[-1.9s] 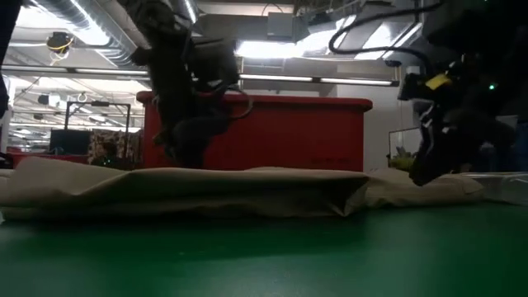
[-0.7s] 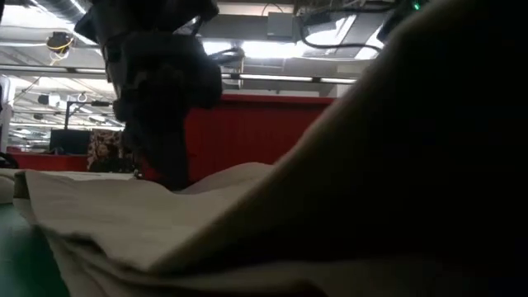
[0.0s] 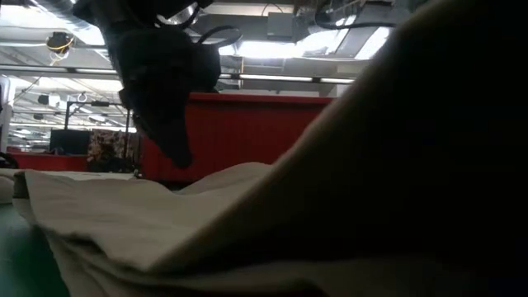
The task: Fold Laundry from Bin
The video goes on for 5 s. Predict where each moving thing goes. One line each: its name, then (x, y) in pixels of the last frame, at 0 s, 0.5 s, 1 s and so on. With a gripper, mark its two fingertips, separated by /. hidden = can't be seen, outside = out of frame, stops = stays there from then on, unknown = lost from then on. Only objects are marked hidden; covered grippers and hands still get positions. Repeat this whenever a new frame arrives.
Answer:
beige pants: (305, 210) (305, 210) (301, 221) (297, 220) (297, 220) (297, 220) (297, 220) (297, 220) (294, 221) (285, 225) (280, 227)
left gripper: (182, 168)/(191, 165) (124, 196)/(134, 195) (122, 198)/(134, 197) (144, 189)/(155, 186) (143, 181)/(153, 179) (167, 179)/(176, 176) (164, 185)/(172, 184) (155, 192)/(165, 190) (150, 196)/(161, 194) (135, 194)/(147, 192) (143, 156)/(153, 153)
right gripper: (380, 161)/(388, 164) (404, 188)/(412, 191) (395, 190)/(403, 193) (372, 181)/(379, 185) (354, 142)/(361, 146) outside outside (397, 182)/(407, 189) (366, 188)/(376, 192) (361, 168)/(373, 175) outside

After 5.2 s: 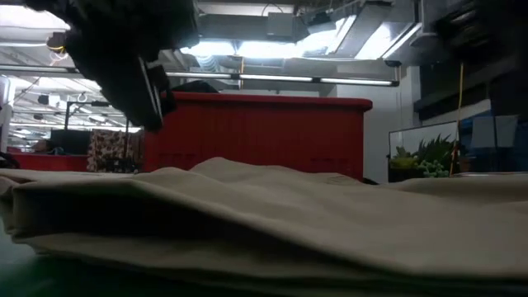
left gripper: (153, 132)/(162, 128) (149, 136)/(158, 132) (153, 135)/(163, 130) (161, 132)/(170, 127) (170, 130)/(178, 124) (172, 125)/(182, 119) (143, 149)/(171, 140) (110, 177)/(159, 165) (85, 182)/(169, 156) (79, 178)/(155, 147) (89, 174)/(163, 148)

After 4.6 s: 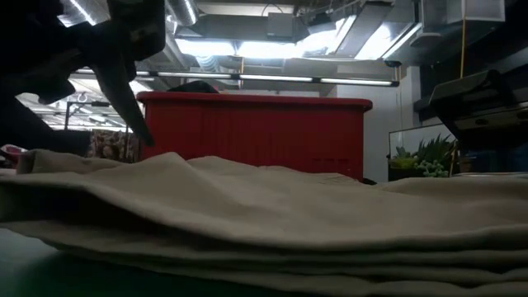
beige pants: (274, 221) (274, 221) (276, 220) (282, 205) (317, 138) (342, 100) (349, 103) (329, 122) (314, 138) (320, 144) (334, 154)
left gripper: (78, 177)/(153, 145) (92, 174)/(166, 149) (118, 170)/(164, 161) (134, 135)/(151, 137) outside outside (198, 17)/(205, 17) (222, 63)/(227, 60) (244, 99)/(249, 93) (254, 107)/(259, 101) (261, 125)/(267, 120)
right gripper: outside outside outside outside outside outside outside outside (353, 90)/(360, 87) (364, 99)/(371, 99) (379, 120)/(387, 122)

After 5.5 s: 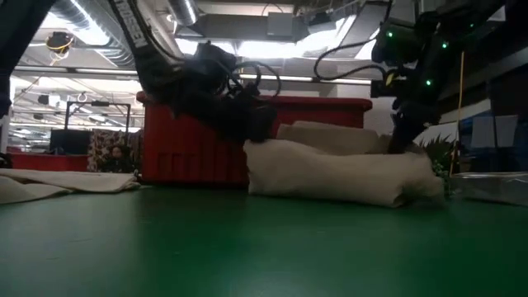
beige pants: (342, 167) (345, 171) (348, 175) (349, 177) (350, 178) (350, 180) (357, 183) (374, 185) (382, 186) stops
left gripper: (269, 148)/(276, 145) (271, 142)/(278, 138) (273, 136)/(280, 131) (274, 143)/(281, 139) (274, 154)/(281, 150) (275, 165)/(281, 161) (269, 179)/(277, 176) (269, 163)/(276, 159) (274, 132)/(281, 128) (280, 107)/(287, 102) (282, 108)/(289, 103)
right gripper: (389, 153)/(397, 154) (392, 156)/(399, 156) (395, 158)/(401, 158) (394, 165)/(401, 167) (392, 172)/(399, 177) (390, 180)/(398, 187) (401, 193)/(424, 203) (440, 189)/(478, 203) (405, 153)/(428, 163) (359, 127)/(364, 132) (349, 163)/(356, 166)

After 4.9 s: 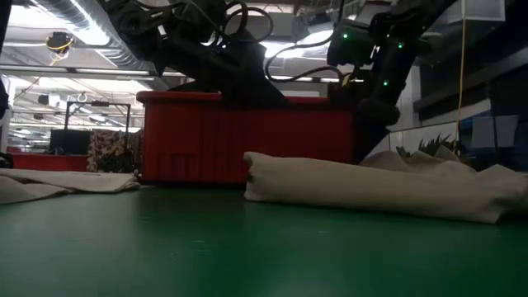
left gripper: (282, 108)/(290, 103) (282, 108)/(289, 103) (282, 108)/(290, 103) (282, 108)/(289, 103) (280, 109)/(288, 104) (280, 109)/(287, 104) (280, 109)/(288, 104) (281, 111)/(289, 106) (285, 124)/(293, 119) (289, 136)/(296, 131) (286, 156)/(294, 151)
right gripper: (351, 163)/(357, 166) (347, 166)/(357, 168) (351, 169)/(361, 169) (347, 166)/(355, 168) (337, 159)/(344, 162) (334, 157)/(341, 161) (342, 162)/(349, 165) (348, 165)/(355, 167) (348, 158)/(355, 160) (348, 150)/(355, 152) (360, 157)/(367, 159)

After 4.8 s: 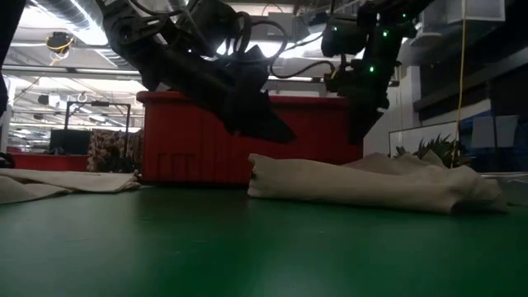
beige pants: (377, 183) (377, 186) (377, 189) (377, 187) (378, 187) (384, 187) (391, 187) stops
left gripper: (289, 144)/(296, 139) (283, 175)/(290, 171) (278, 184)/(285, 180) (288, 154)/(295, 149) (290, 148)/(297, 143) (284, 161)/(291, 156) (276, 149)/(283, 145) (266, 72)/(273, 66) (253, 43)/(262, 38) (260, 72)/(271, 70) (258, 83)/(268, 82)
right gripper: (349, 143)/(356, 145) (377, 179)/(385, 180) (390, 186)/(399, 186) (384, 152)/(391, 154) (406, 166)/(413, 168) (435, 188)/(443, 191) (439, 178)/(448, 181) (391, 108)/(397, 113) (346, 37)/(352, 42) (337, 46)/(342, 50) (340, 77)/(346, 80)

